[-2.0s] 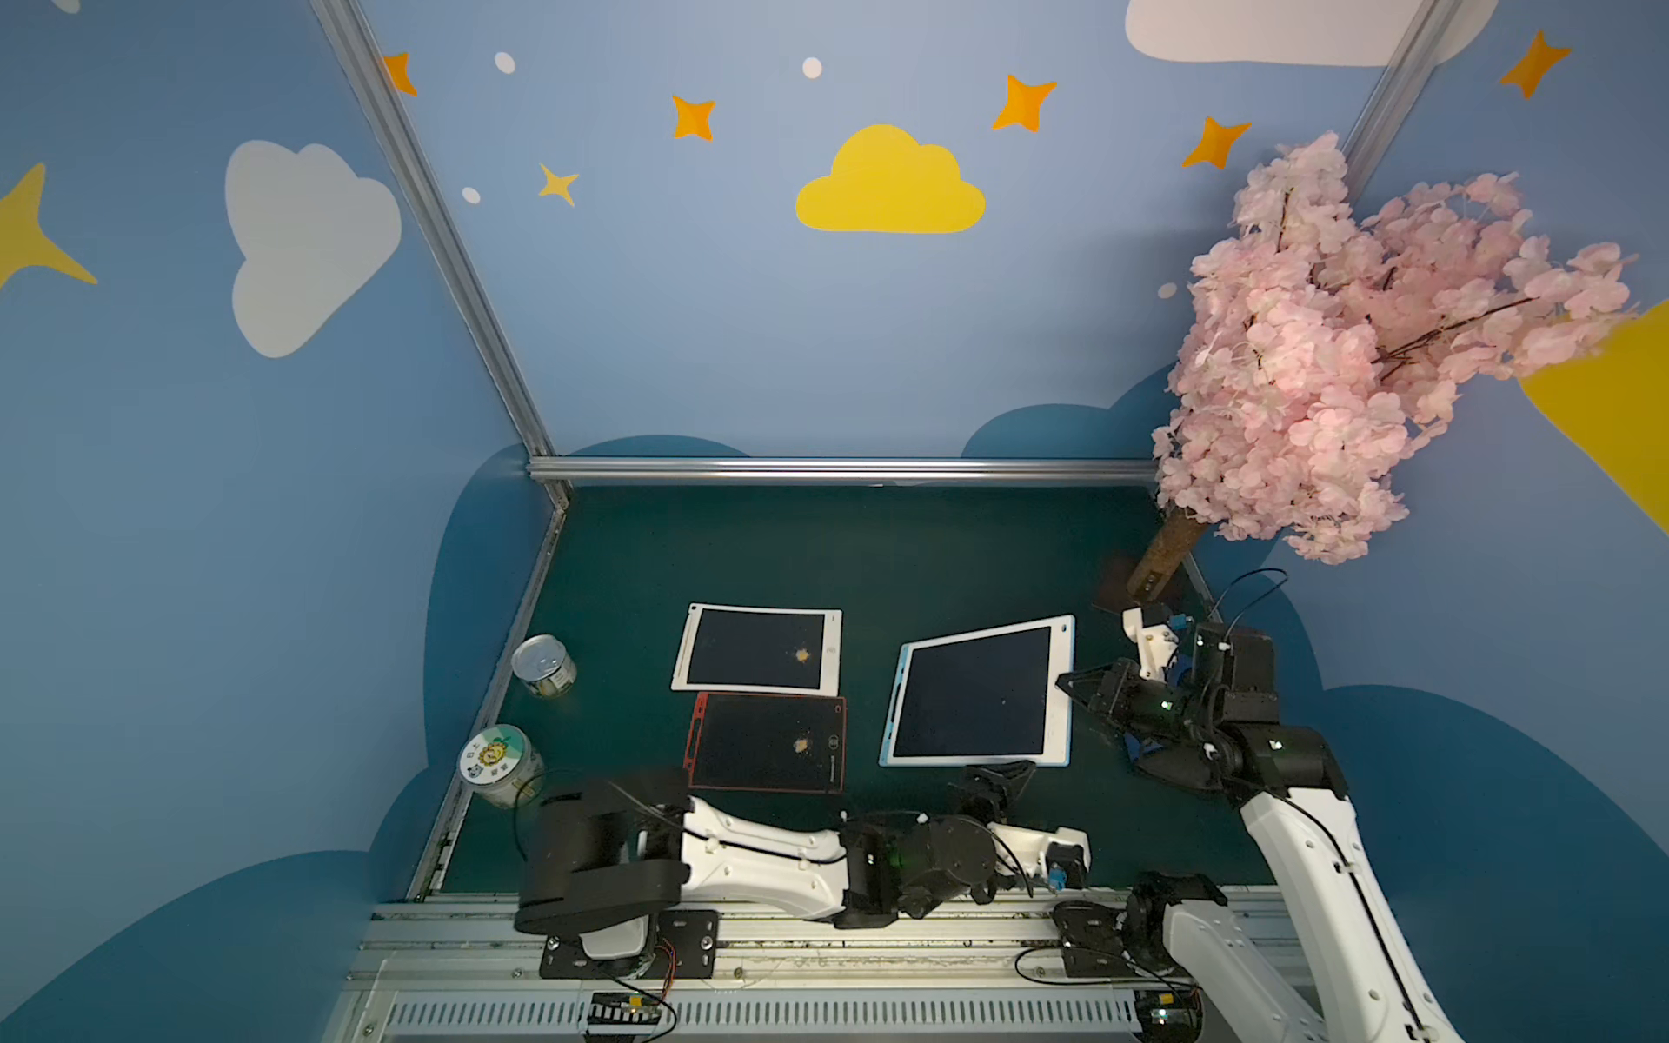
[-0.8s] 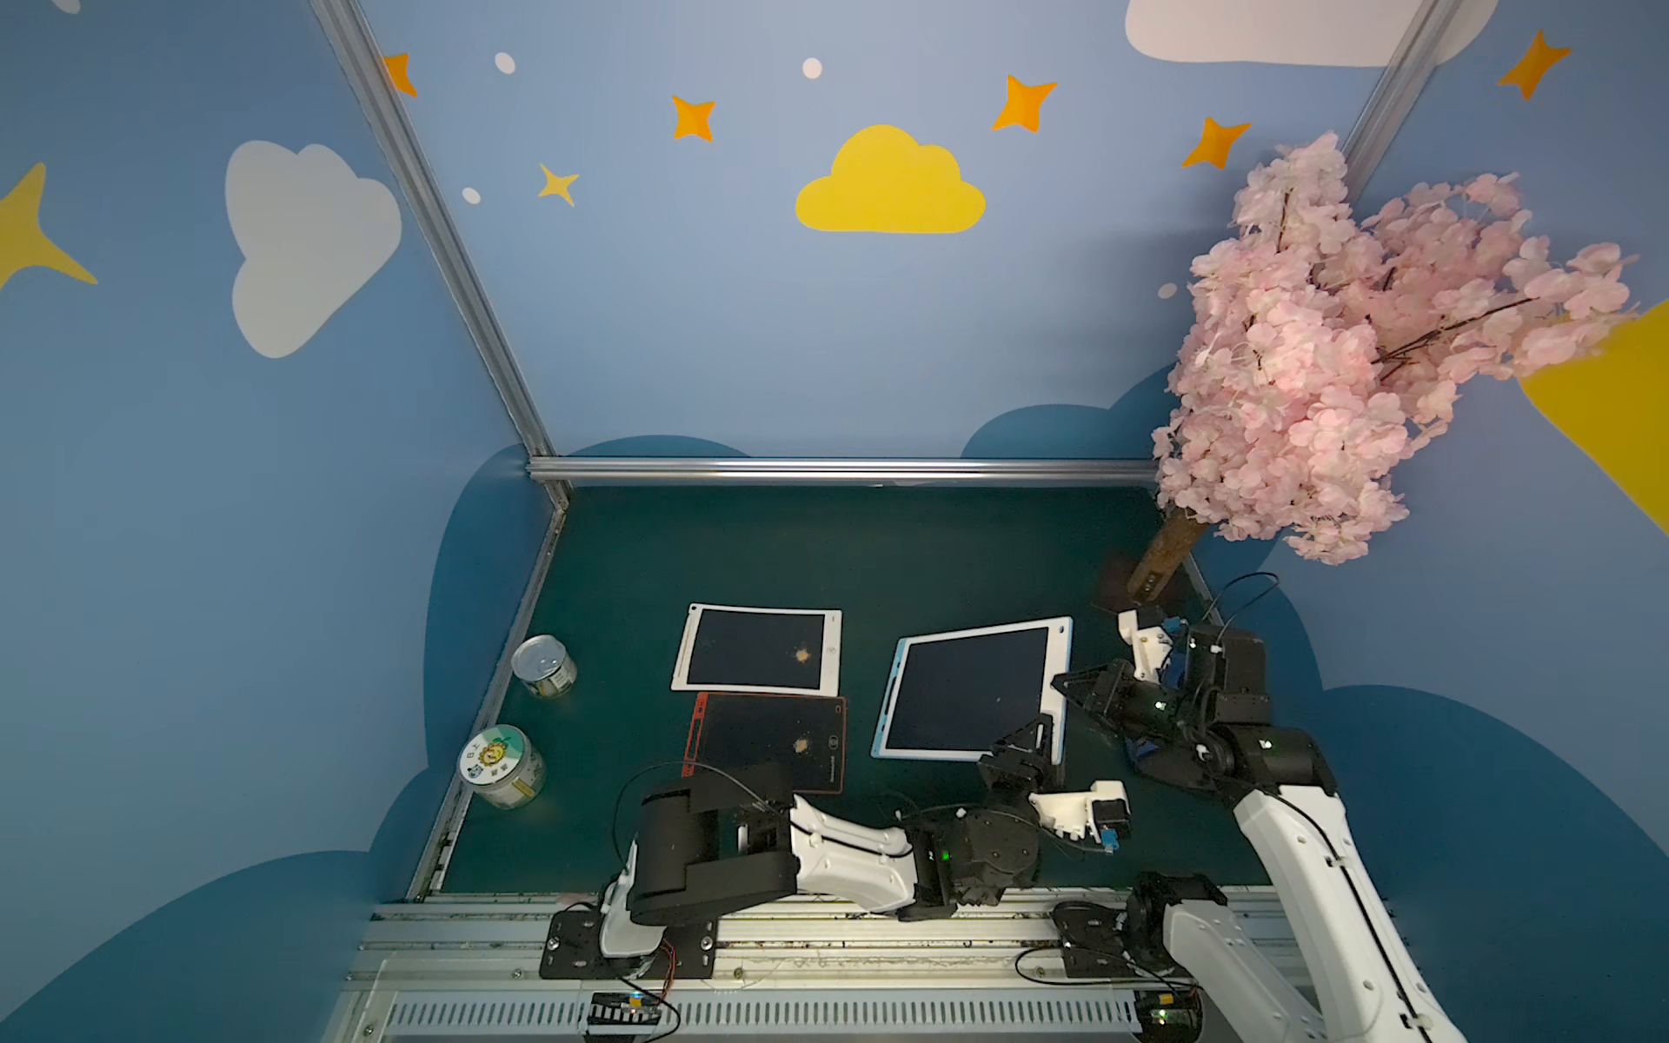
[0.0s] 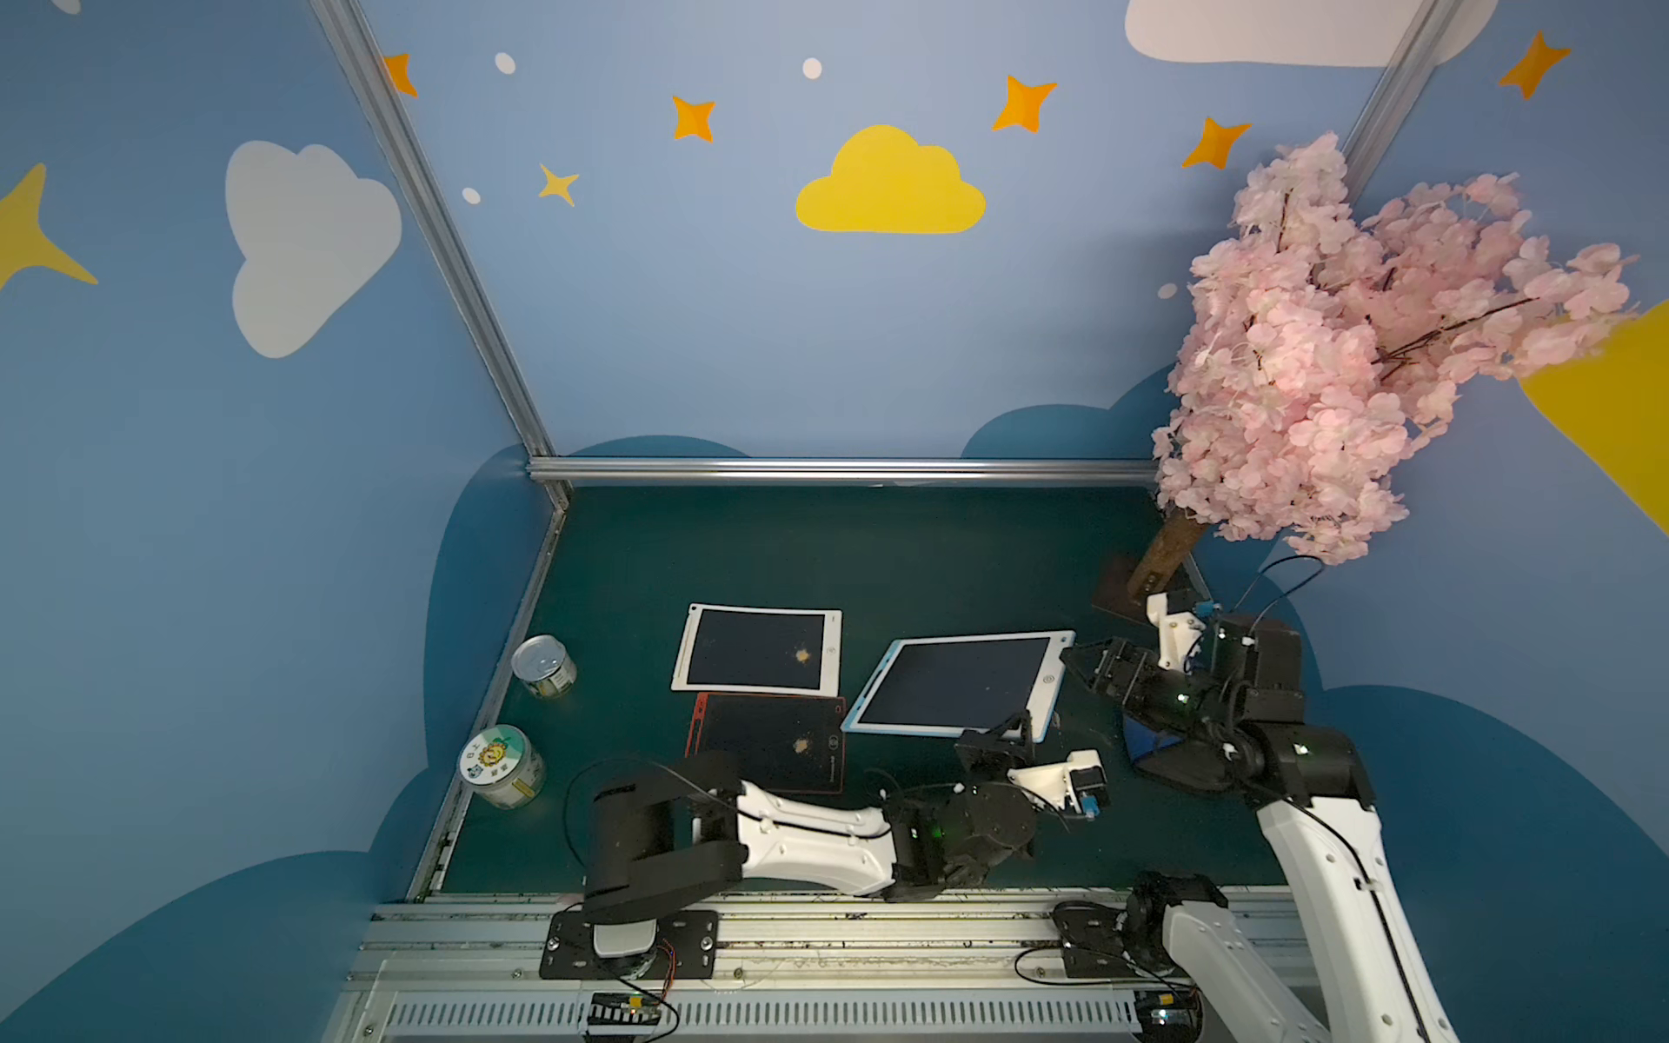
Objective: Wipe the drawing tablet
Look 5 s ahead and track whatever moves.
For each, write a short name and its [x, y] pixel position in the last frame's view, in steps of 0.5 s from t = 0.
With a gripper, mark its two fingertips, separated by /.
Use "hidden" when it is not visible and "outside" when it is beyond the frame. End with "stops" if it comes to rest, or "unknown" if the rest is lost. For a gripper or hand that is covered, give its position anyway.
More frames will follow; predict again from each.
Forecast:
light blue drawing tablet: [960, 686] [951, 715] [943, 738] stops
blue and grey cloth: [1179, 720] [1179, 720] [1177, 718] [1169, 712] [1183, 729] [1100, 659] [999, 661] [915, 680] [901, 713] [919, 743] [968, 811]
left gripper: [1025, 712]/[1014, 722] [958, 674]/[954, 682] [904, 644]/[904, 649] [900, 644]/[900, 649] [895, 642]/[895, 647] stops
right gripper: [1067, 647]/[1061, 668] [1117, 664]/[1131, 696] [1157, 676]/[1184, 716] [1151, 666]/[1174, 697] [1170, 689]/[1178, 699] [1094, 652]/[1097, 662] [996, 646]/[1000, 657] [898, 653]/[903, 663] [880, 694]/[887, 703] [899, 739]/[907, 747] [934, 798]/[941, 806]

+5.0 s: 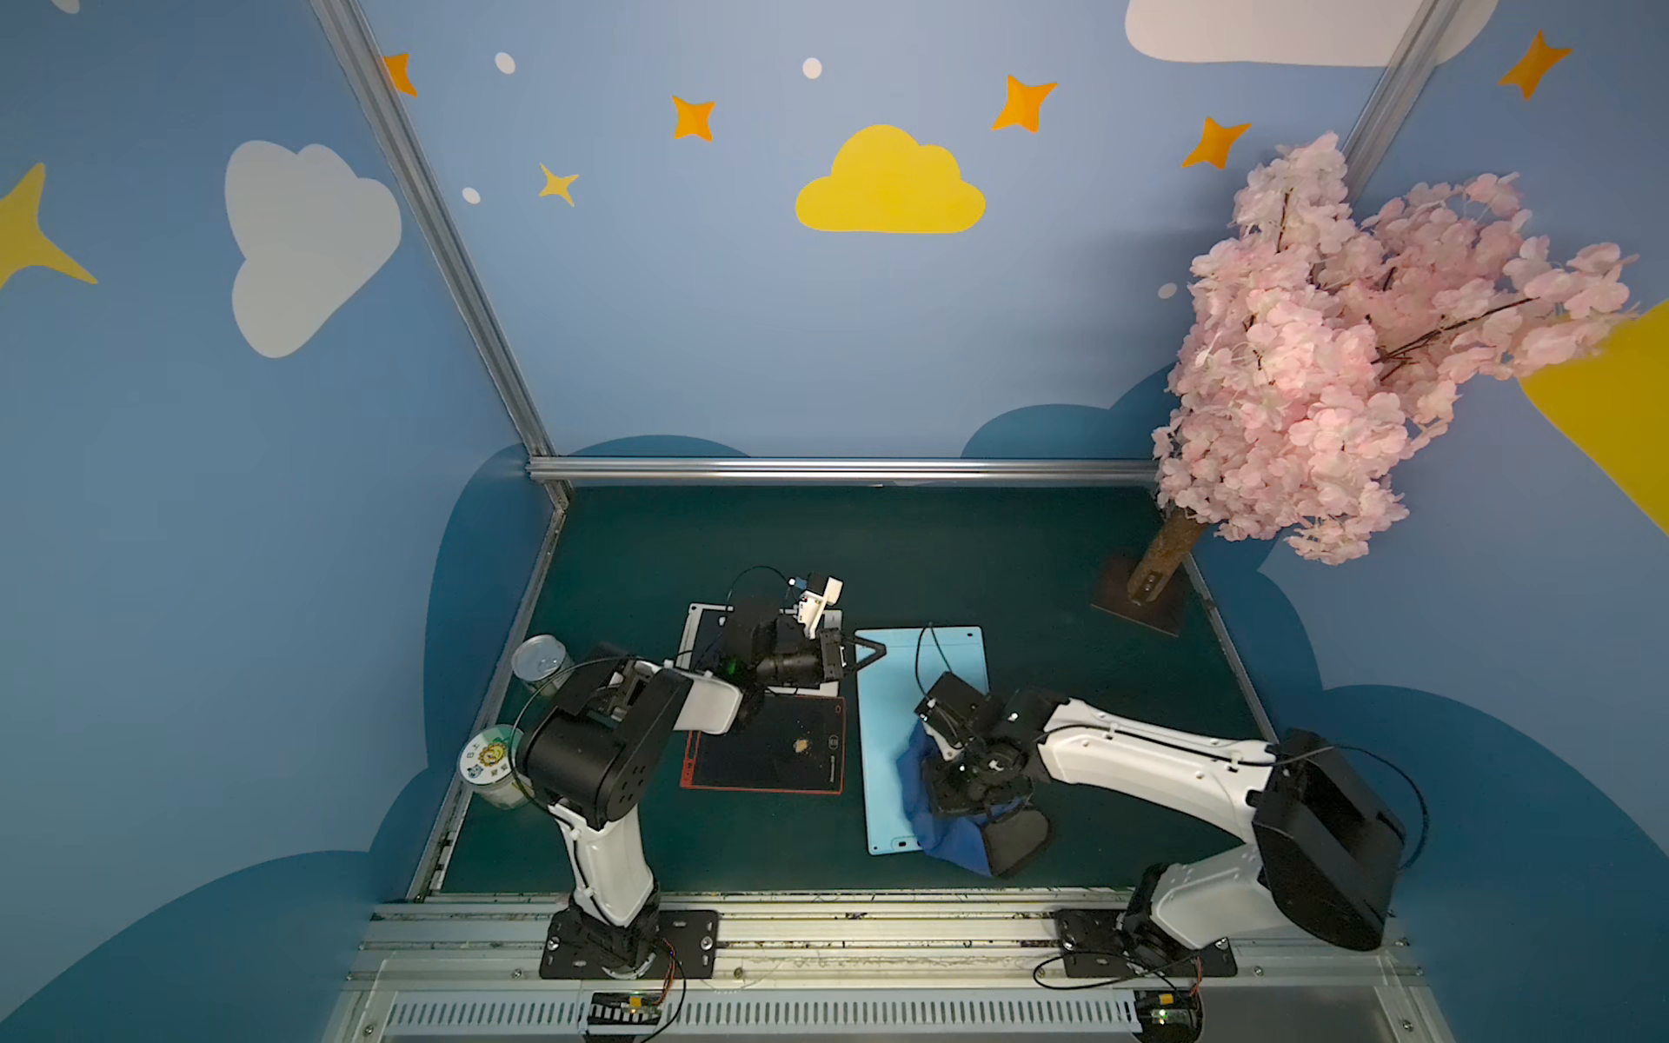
blue and grey cloth: [968, 811] [915, 829] [936, 825] [958, 821] [967, 813] [958, 799] [950, 785] [960, 777] [982, 771] [1102, 700] [1260, 618]
right gripper: [934, 798]/[941, 806] [887, 824]/[894, 832] [906, 814]/[913, 822] [925, 804]/[933, 812] [935, 792]/[943, 800] [932, 777]/[940, 785] [930, 762]/[937, 770] [945, 755]/[953, 762] [972, 752]/[980, 760] [1071, 703]/[1079, 711] [1189, 644]/[1197, 652]

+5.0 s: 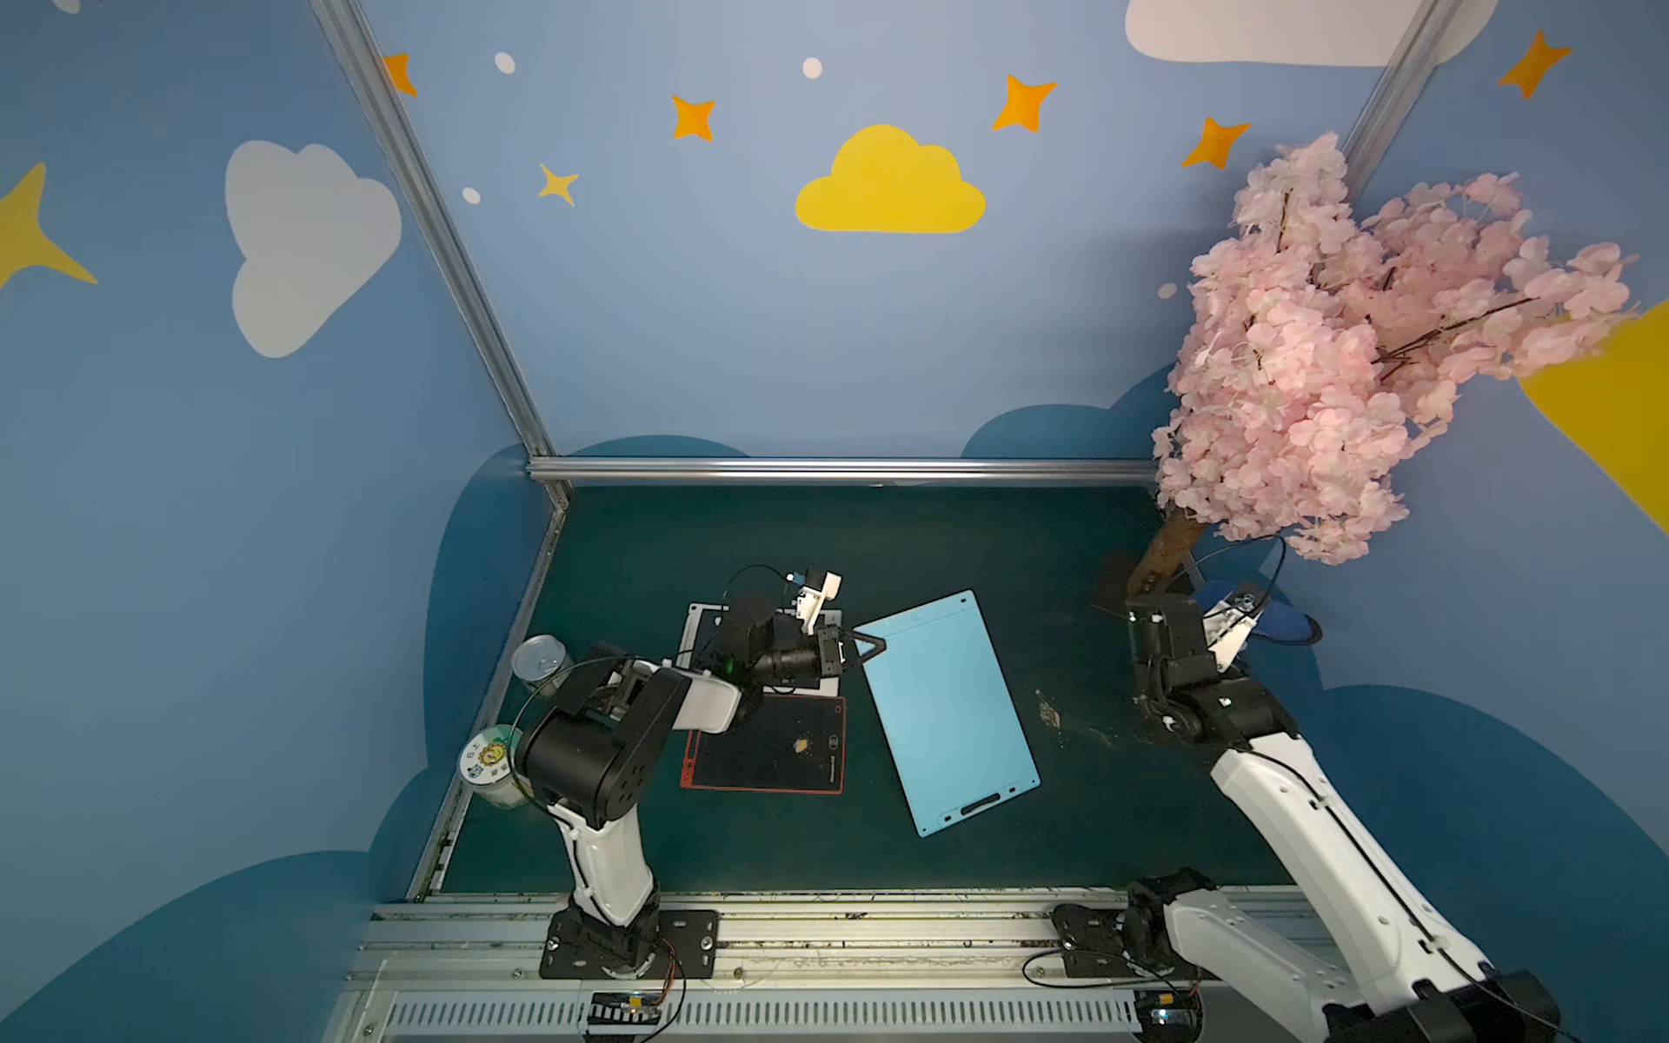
light blue drawing tablet: [947, 712] [947, 712] [947, 712] [947, 712] [957, 553] [913, 529] [932, 529] [932, 550] [932, 564] stops
blue and grey cloth: [1260, 618] [1252, 626] [1197, 673] hidden [1186, 647] stops
left gripper: [887, 641]/[887, 647] [887, 641]/[887, 647] [887, 641]/[887, 647] [887, 639]/[887, 644] [921, 493]/[921, 501] [986, 514]/[986, 524] [1000, 541]/[1000, 549] [997, 565]/[997, 574] [996, 576]/[994, 591] [984, 556]/[983, 596] [924, 543]/[925, 597]
right gripper: [1189, 644]/[1197, 652] [1166, 652]/[1173, 660] [1147, 649]/[1160, 660] [1114, 647]/[1145, 681] [1056, 660]/[1040, 699] [1098, 707]/[1101, 759] [1130, 719]/[1132, 778] [1132, 724]/[1136, 786] [1131, 726]/[1137, 790] [1121, 719]/[1128, 781] [1072, 687]/[1074, 737]

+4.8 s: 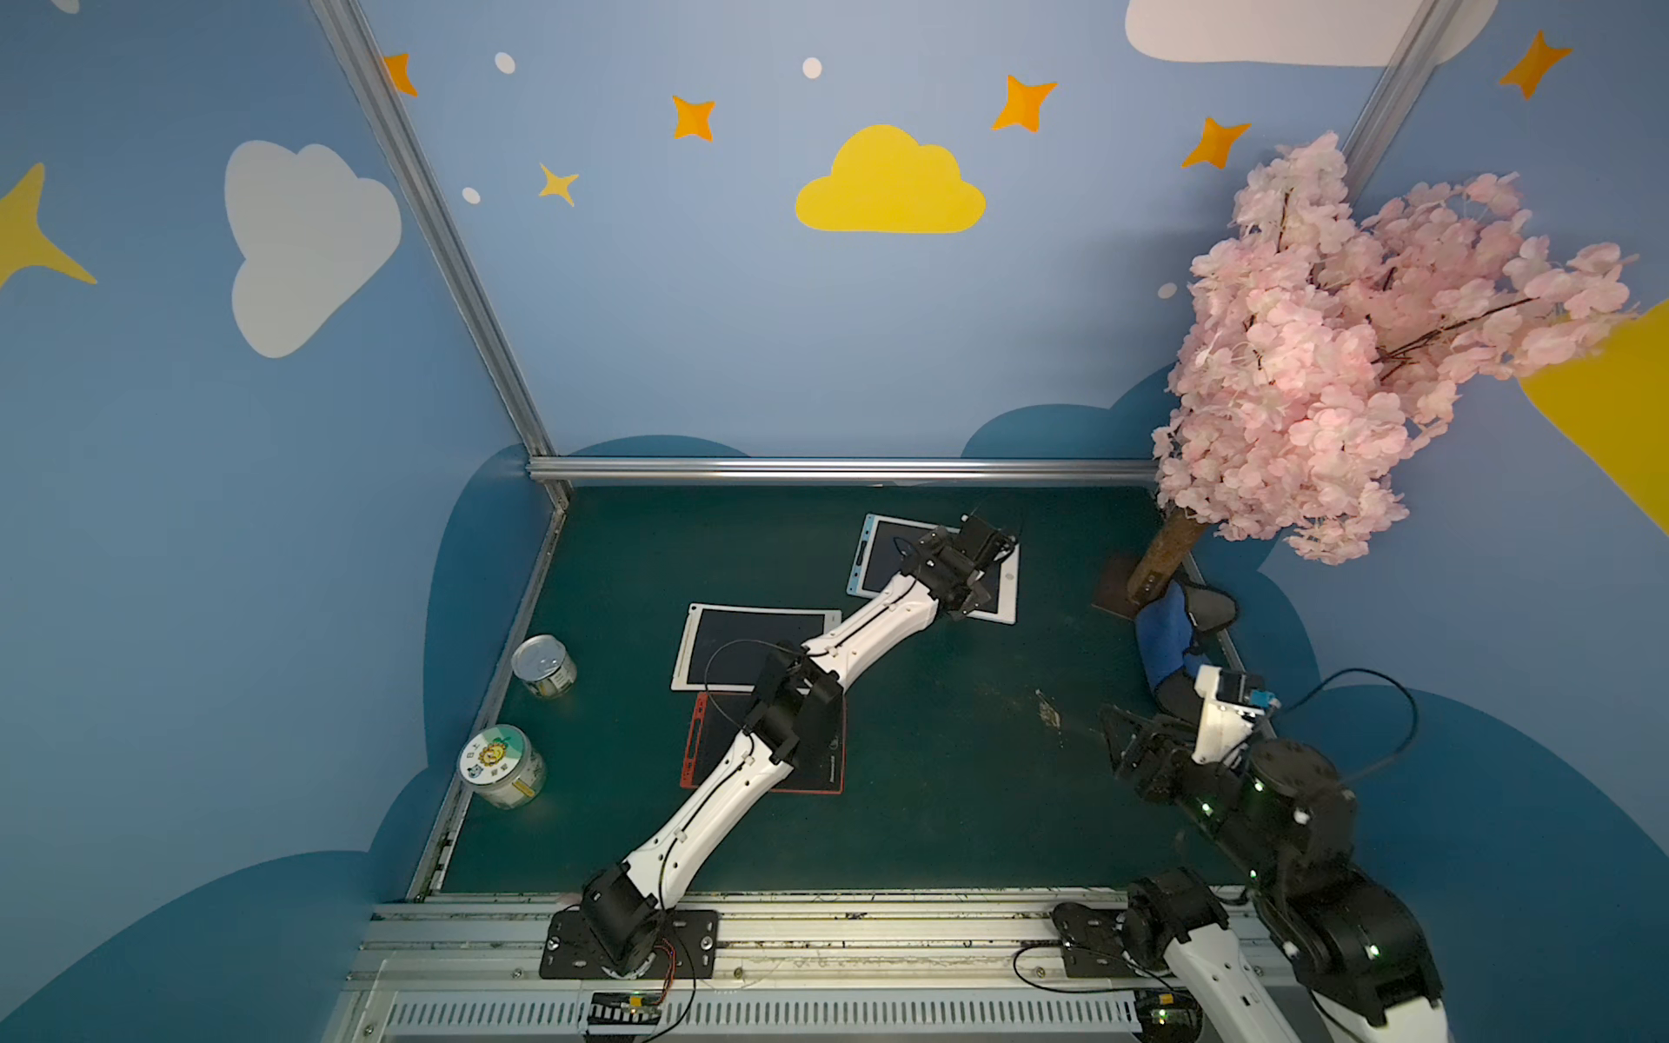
red drawing tablet: [767, 741] [767, 741] [767, 741] [767, 741] [767, 741] [767, 741] [767, 741] [777, 743] [834, 774] [853, 785] [857, 786]
left gripper: [962, 535]/[968, 597] [866, 555]/[861, 597] [834, 641]/[824, 688] [832, 668]/[814, 717] [806, 678]/[790, 727] [733, 712]/[709, 754] [720, 725]/[694, 761] [733, 699]/[704, 746] [790, 707]/[768, 744] [788, 753]/[775, 790] [784, 762]/[781, 798]
right gripper: [1108, 709]/[1114, 767] [1017, 654]/[1014, 694] [986, 610]/[986, 639] [1009, 587]/[1007, 615] [1012, 576]/[1009, 605] [926, 634]/[918, 662] [892, 691]/[884, 722] [907, 701]/[900, 733] [1018, 679]/[1010, 710] [1134, 663]/[1129, 697] [1172, 669]/[1177, 711]

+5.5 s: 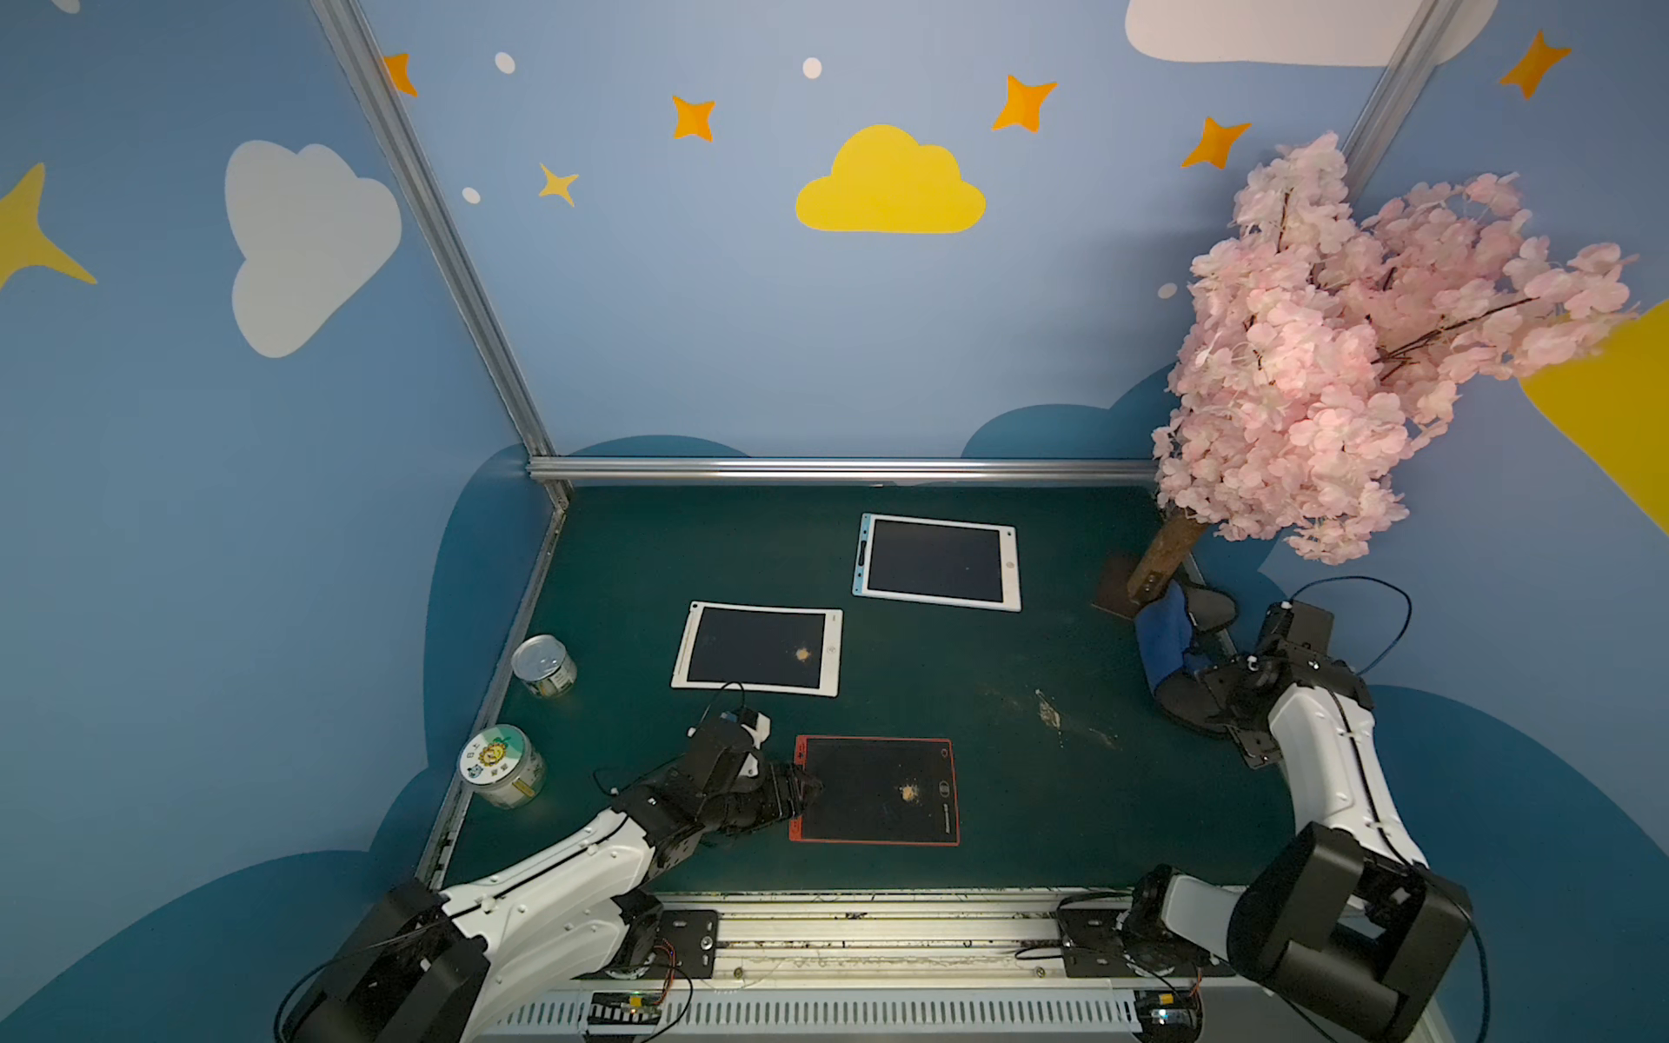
blue and grey cloth: [1186, 652] [1186, 652] [1182, 660] [1188, 674] [1183, 676] [1119, 637] [999, 632] [979, 647] [983, 649] [976, 657] [967, 670]
left gripper: [816, 777]/[811, 801] [824, 764]/[819, 793] [820, 749]/[817, 774] [824, 755]/[821, 774] [831, 756]/[829, 770] [859, 735]/[856, 743] [899, 686]/[896, 694] [927, 654]/[924, 664] stops
right gripper: [1205, 675]/[1218, 722] [1207, 641]/[1228, 688] [1166, 643]/[1178, 672] [1180, 652]/[1189, 671] [1186, 656]/[1190, 666] [1139, 638]/[1139, 649] [1036, 629]/[1036, 640] [1020, 644]/[1020, 655] [1020, 647]/[1020, 657] [1014, 651]/[1014, 661] [1005, 661]/[1005, 672]

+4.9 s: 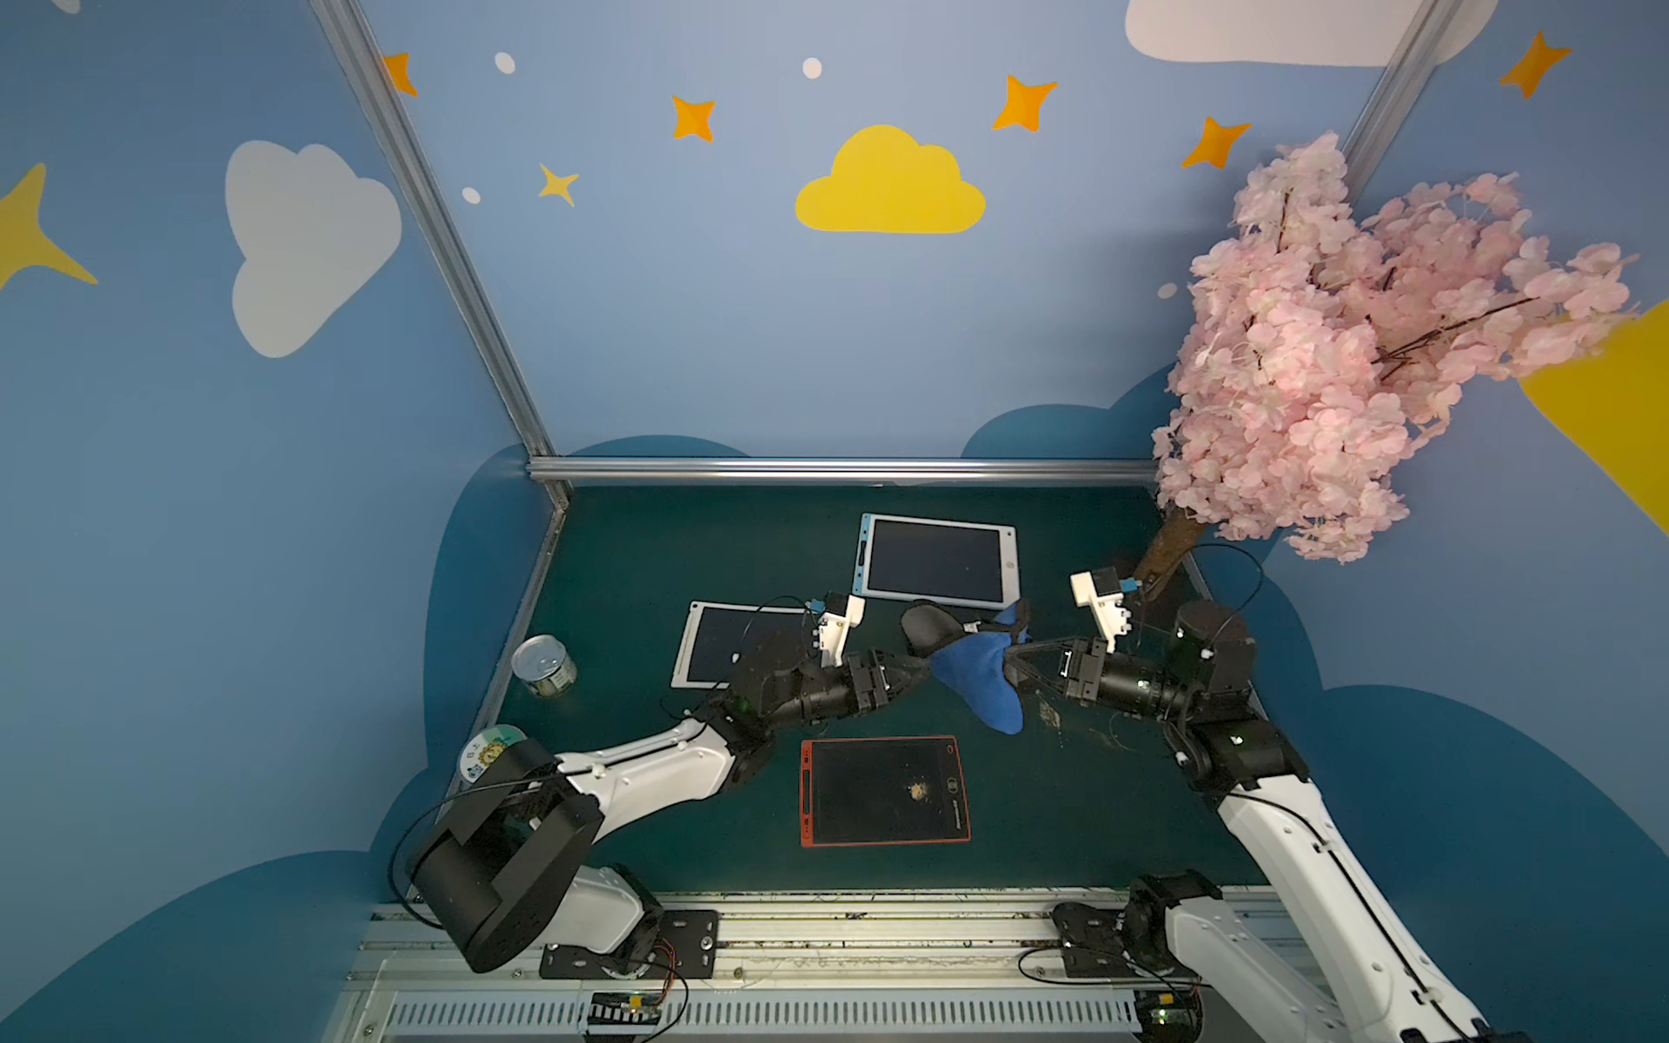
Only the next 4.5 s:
blue and grey cloth: [970, 662] [955, 701] [981, 690] [979, 697] [928, 737] [900, 760] [882, 773] [866, 784] [863, 779] [882, 775]
left gripper: [934, 660]/[931, 670] [944, 660]/[942, 679] [938, 674]/[935, 686] [901, 714]/[899, 725] [835, 761]/[832, 781] [815, 787]/[809, 811] [819, 793]/[811, 816] [821, 795]/[811, 816] [824, 804]/[811, 822] [824, 808]/[811, 826]
right gripper: [1009, 654]/[1009, 665] [988, 689]/[988, 700] [1013, 686]/[1013, 696] [1005, 693]/[1005, 704] [954, 731]/[954, 741] [918, 755]/[920, 766] [892, 774]/[894, 784] [868, 786]/[870, 797] [861, 785]/[864, 796] [880, 782]/[882, 793]

